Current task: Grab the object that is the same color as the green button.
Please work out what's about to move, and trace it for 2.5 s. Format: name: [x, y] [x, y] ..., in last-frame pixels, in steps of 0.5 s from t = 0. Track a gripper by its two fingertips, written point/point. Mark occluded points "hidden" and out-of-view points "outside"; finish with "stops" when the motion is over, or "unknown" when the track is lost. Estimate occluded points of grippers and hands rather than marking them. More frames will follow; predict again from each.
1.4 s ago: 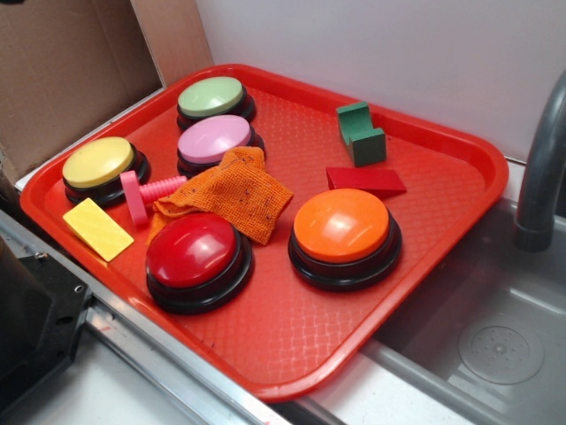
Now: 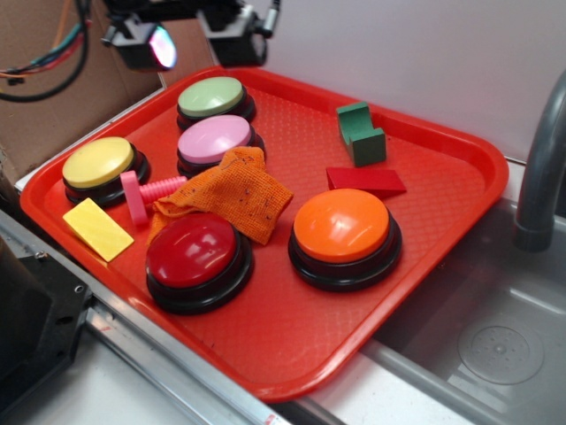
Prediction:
green arch block: [361, 134] [361, 134] [361, 134] [363, 134] [361, 127] [341, 105]
robot's right gripper: [177, 71]/[249, 67] [281, 113]/[352, 102] [343, 126]/[411, 115] [356, 151]/[424, 147] [362, 159]/[416, 157] [339, 123]/[391, 132]

